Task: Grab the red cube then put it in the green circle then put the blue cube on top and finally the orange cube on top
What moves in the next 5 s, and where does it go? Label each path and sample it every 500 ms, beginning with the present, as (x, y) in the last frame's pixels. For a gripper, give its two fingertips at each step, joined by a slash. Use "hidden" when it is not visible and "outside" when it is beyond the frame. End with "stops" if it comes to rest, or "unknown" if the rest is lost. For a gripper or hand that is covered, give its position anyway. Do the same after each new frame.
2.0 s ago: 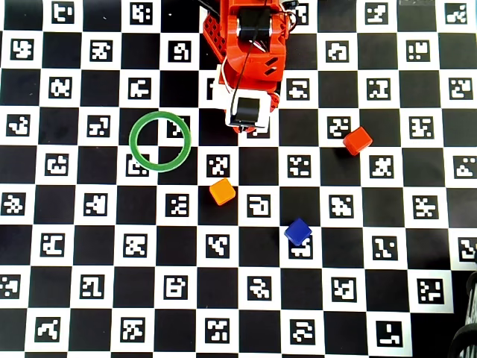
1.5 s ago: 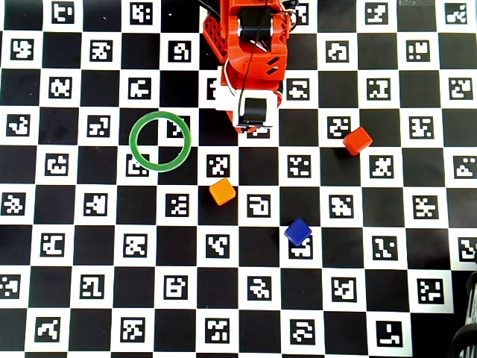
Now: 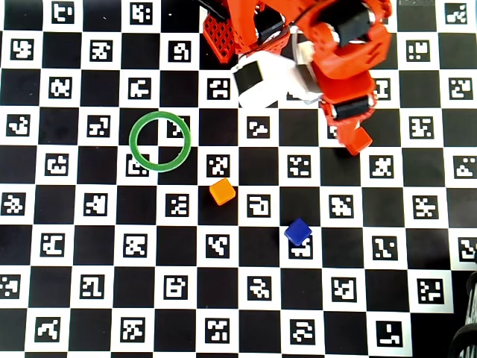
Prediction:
red robot gripper: (339, 124)/(344, 142) (347, 126)/(349, 159) (354, 128)/(354, 177) (353, 130)/(355, 183) (355, 131)/(362, 183) (354, 131)/(371, 180) (353, 132)/(365, 158) (356, 130)/(365, 151) (285, 136)/(290, 158) (195, 145)/(195, 168) (169, 137)/(169, 159)

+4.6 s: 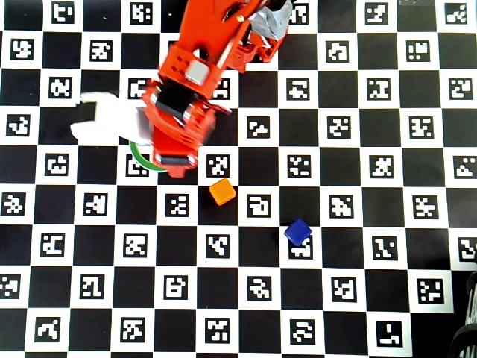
red robot gripper: (177, 147)/(177, 170) (167, 134)/(167, 157) (159, 125)/(159, 147) (159, 129)/(159, 152) (158, 131)/(158, 156) (168, 136)/(167, 171) (219, 161)/(218, 197) (269, 187)/(269, 222) (309, 208)/(309, 245) (306, 214)/(308, 255) (303, 220)/(307, 266)

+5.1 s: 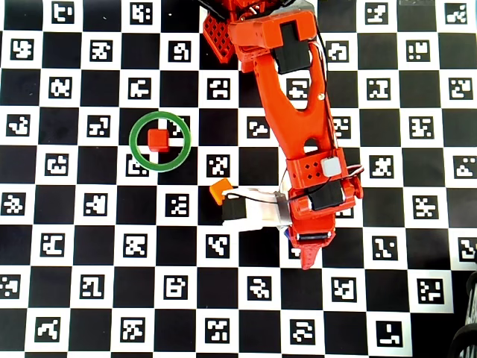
blue cube: (298, 232) hidden hidden hidden hidden hidden hidden hidden hidden (156, 136) (156, 136)
red robot gripper: (303, 221)/(306, 268) (304, 221)/(284, 259) (305, 222)/(267, 253) (307, 223)/(274, 255) (305, 222)/(281, 248) (304, 220)/(287, 241) (257, 201)/(250, 222) (189, 158)/(188, 181) (164, 132)/(164, 155) (159, 129)/(159, 152) (156, 128)/(156, 154)

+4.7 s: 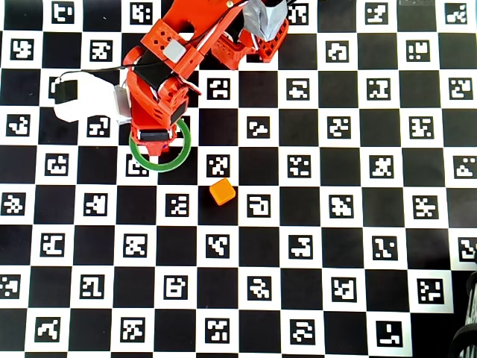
red robot gripper: (156, 128)/(156, 151) (156, 128)/(156, 156) (166, 134)/(167, 168) (193, 151)/(193, 191) (220, 168)/(220, 213) (231, 177)/(234, 223) (226, 178)/(229, 227) (221, 181)/(229, 229) (220, 181)/(238, 228) (219, 181)/(237, 218) (219, 181)/(228, 201)

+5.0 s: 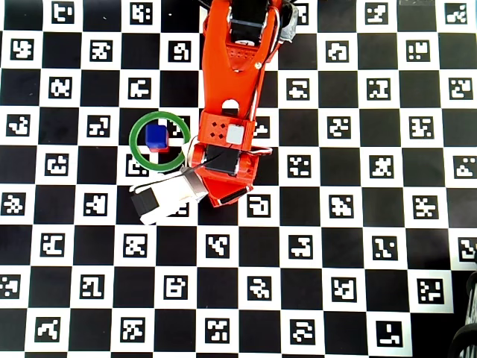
red robot gripper: (219, 181)/(228, 201) (178, 161)/(183, 184) (147, 136)/(148, 160) (145, 130)/(146, 153) (151, 128)/(151, 151) (161, 131)/(162, 166) (208, 166)/(207, 207) (259, 191)/(263, 208) (251, 162)/(259, 164) (246, 138)/(253, 140) (244, 130)/(252, 131)

